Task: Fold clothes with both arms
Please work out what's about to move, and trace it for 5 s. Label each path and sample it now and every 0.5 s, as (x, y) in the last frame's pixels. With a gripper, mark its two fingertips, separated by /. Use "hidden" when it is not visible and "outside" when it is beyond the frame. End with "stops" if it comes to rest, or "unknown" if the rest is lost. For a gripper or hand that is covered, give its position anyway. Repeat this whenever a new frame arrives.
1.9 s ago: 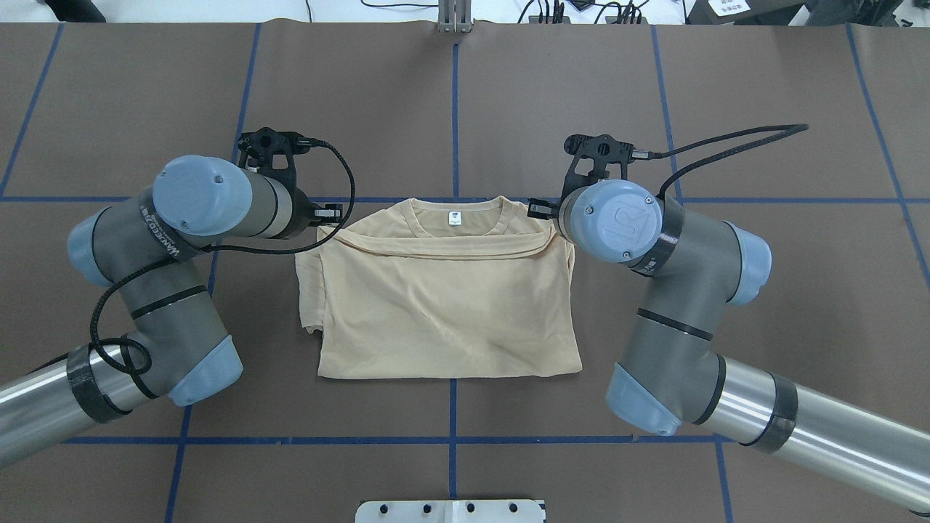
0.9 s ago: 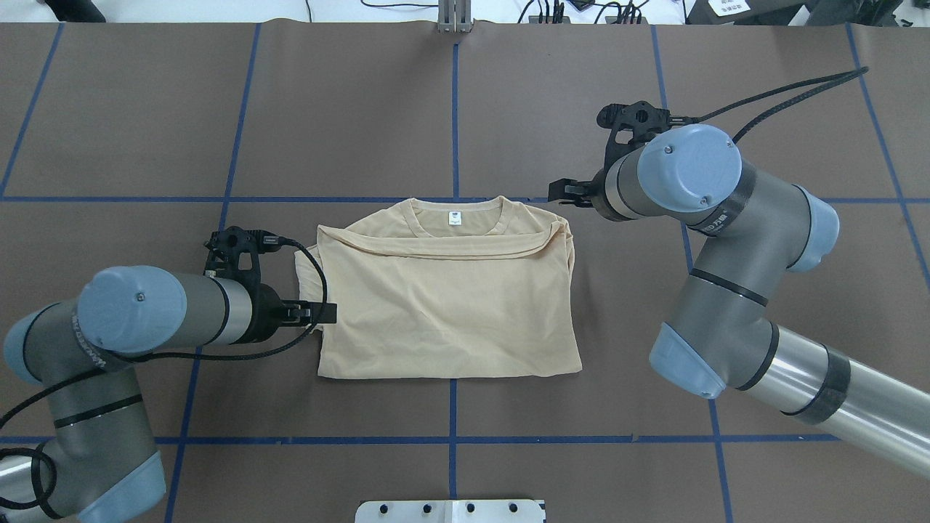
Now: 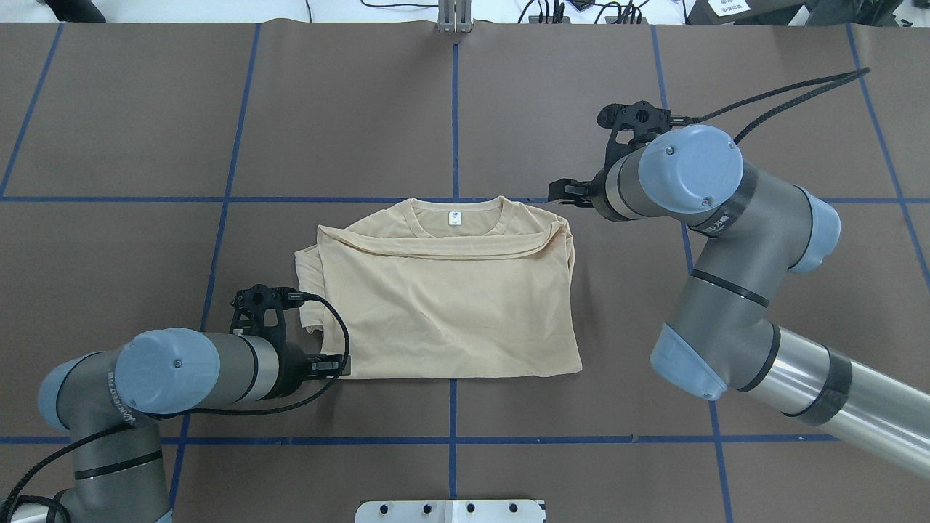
cream T-shirt: (443, 292) (443, 292) (441, 290) (438, 288) (414, 260) (386, 227) (373, 210) (370, 203) stops
robot's left gripper: (315, 366)/(347, 365) (322, 369)/(345, 368) (330, 365)/(330, 365) (305, 325)/(305, 325) (264, 235)/(264, 235) (306, 128)/(307, 128) (327, 84)/(328, 85) (282, 67)/(298, 71) (245, 69)/(292, 85) stops
robot's right gripper: (563, 200)/(618, 205) (563, 199)/(618, 205) (563, 201)/(618, 206) (562, 202)/(618, 208) (561, 205)/(616, 211) (558, 207)/(613, 213) (553, 207)/(608, 213) (537, 209)/(592, 215) (472, 199)/(523, 216) (442, 223)/(485, 241) (442, 239)/(469, 248)

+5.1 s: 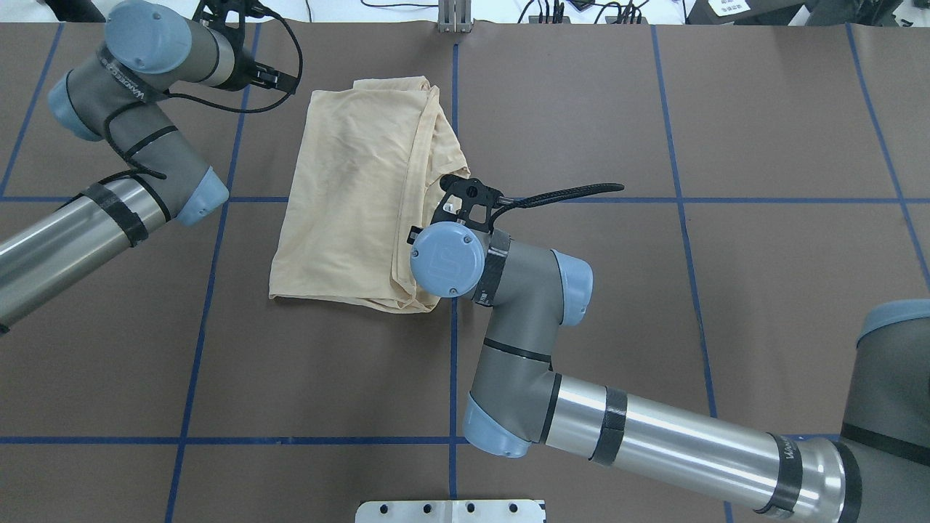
cream T-shirt: (368, 199) (368, 199) (383, 206) (414, 225) (420, 229) (420, 230) (420, 230) (420, 230) (420, 230) (421, 230) (429, 237)
robot's right gripper: (443, 243)/(466, 251) (445, 252)/(461, 258) (466, 258)/(466, 258) (515, 273)/(516, 273) (494, 279)/(518, 282) (458, 280)/(511, 271) (465, 294)/(497, 283) (464, 316)/(488, 306) (472, 317)/(484, 312) (496, 311)/(497, 311) (512, 354)/(517, 353)

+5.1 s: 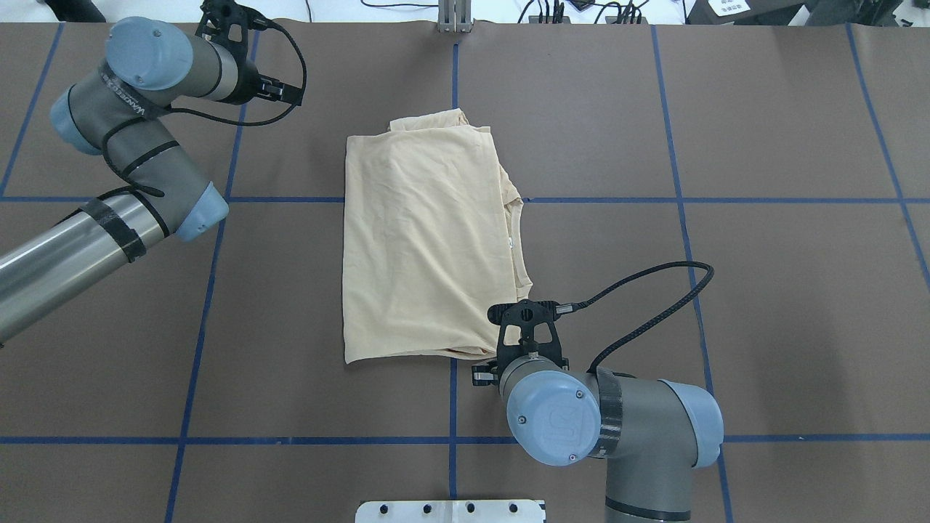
robot's left gripper: (251, 84)/(297, 98) (263, 95)/(309, 106) (277, 165)/(322, 168) (319, 281)/(367, 280) (330, 345)/(376, 341) (342, 353)/(378, 350) (346, 355)/(381, 352) (354, 352)/(377, 351) (362, 350)/(363, 350) stops
robot's right gripper: (508, 360)/(517, 359) (492, 314)/(541, 314) (523, 243)/(580, 242) (568, 241)/(622, 238) (573, 241)/(626, 238) (572, 241)/(626, 239) (571, 241)/(625, 238) (570, 240)/(623, 238) (569, 241)/(622, 238) (551, 241)/(604, 245) (495, 253)/(541, 266)

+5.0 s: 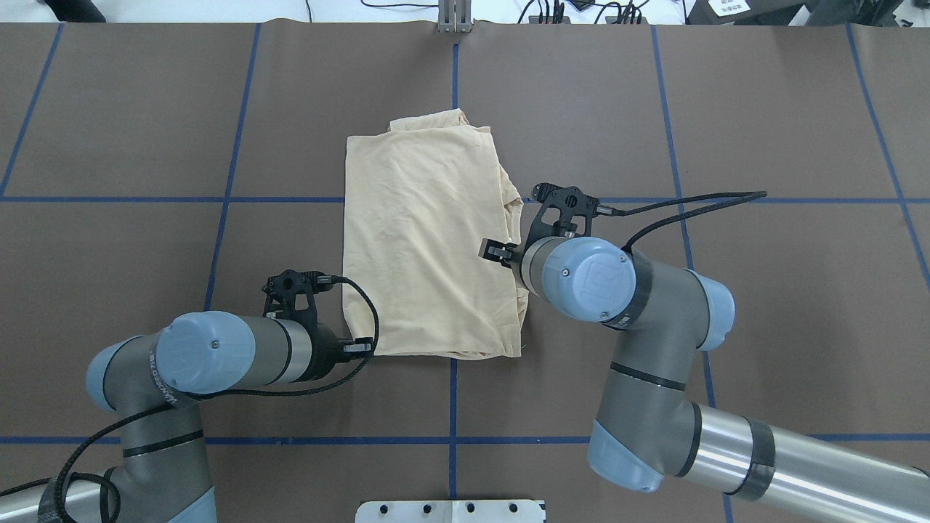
cream T-shirt: (432, 240) (432, 240) (432, 240) (432, 240) (432, 240) (432, 240) (432, 240) (432, 240) (433, 242) (438, 252) (452, 293)
robot's left gripper: (363, 350)/(364, 349) (364, 349)/(365, 349) (363, 349)/(365, 349) (364, 349)/(365, 348) (364, 349)/(366, 349) (364, 349)/(366, 349) (364, 349)/(366, 349) (365, 349)/(367, 349) (366, 348)/(368, 348) (372, 347)/(373, 347) (356, 369)/(358, 369)
robot's right gripper: (496, 253)/(542, 266) (490, 276)/(530, 287) (492, 290)/(527, 299) (498, 295)/(516, 300) (502, 298)/(523, 303) (505, 305)/(523, 309) (510, 309)/(522, 311) (512, 310)/(524, 313) (517, 311)/(518, 312) (515, 315)/(516, 315) (528, 368)/(529, 368)

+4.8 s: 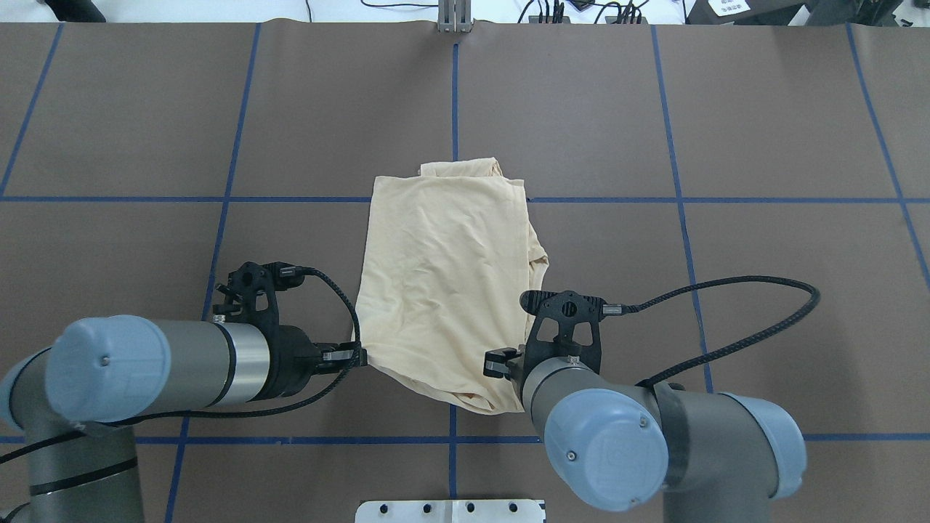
cream T-shirt: (450, 285) (454, 310) (455, 297) (455, 278) (456, 268) stops
robot's left gripper: (363, 358)/(365, 358) (356, 385)/(358, 384) (377, 316)/(379, 316) (372, 253)/(374, 253) (366, 225)/(367, 225) (358, 218)/(381, 217) (331, 199)/(384, 200) stops
robot's right gripper: (522, 354)/(524, 354) (536, 371)/(538, 372) (550, 313)/(551, 313) (548, 263)/(549, 263) (545, 245)/(546, 245) (510, 222)/(534, 225) (475, 226)/(530, 231) (473, 272)/(515, 262) (479, 266)/(504, 258) (499, 239)/(499, 239) (492, 191)/(503, 188)

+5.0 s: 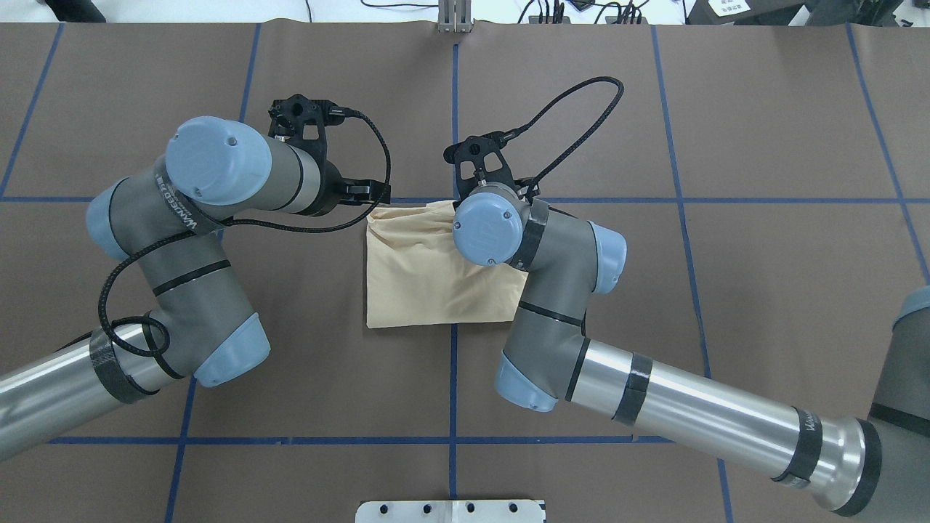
robot's left gripper: (327, 196)/(381, 198) (327, 196)/(381, 198) (276, 191)/(334, 201) (118, 161)/(180, 187) outside outside outside outside outside outside outside
robot's right gripper: (493, 192)/(503, 189) (465, 170)/(511, 160) (543, 150)/(598, 144) (747, 170)/(807, 153) outside outside outside outside outside stops

